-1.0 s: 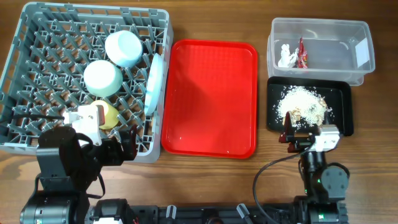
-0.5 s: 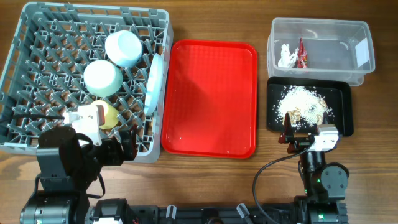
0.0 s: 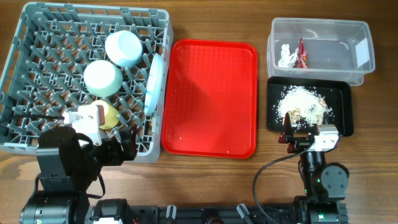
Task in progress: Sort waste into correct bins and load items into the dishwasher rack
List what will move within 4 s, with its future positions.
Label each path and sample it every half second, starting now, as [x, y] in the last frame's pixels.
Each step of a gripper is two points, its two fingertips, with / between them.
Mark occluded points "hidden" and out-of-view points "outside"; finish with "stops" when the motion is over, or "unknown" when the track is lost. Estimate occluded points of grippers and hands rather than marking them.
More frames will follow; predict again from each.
robot's left gripper: [98, 127]/[134, 126] [95, 121]/[132, 121] [105, 117]/[139, 120] stops

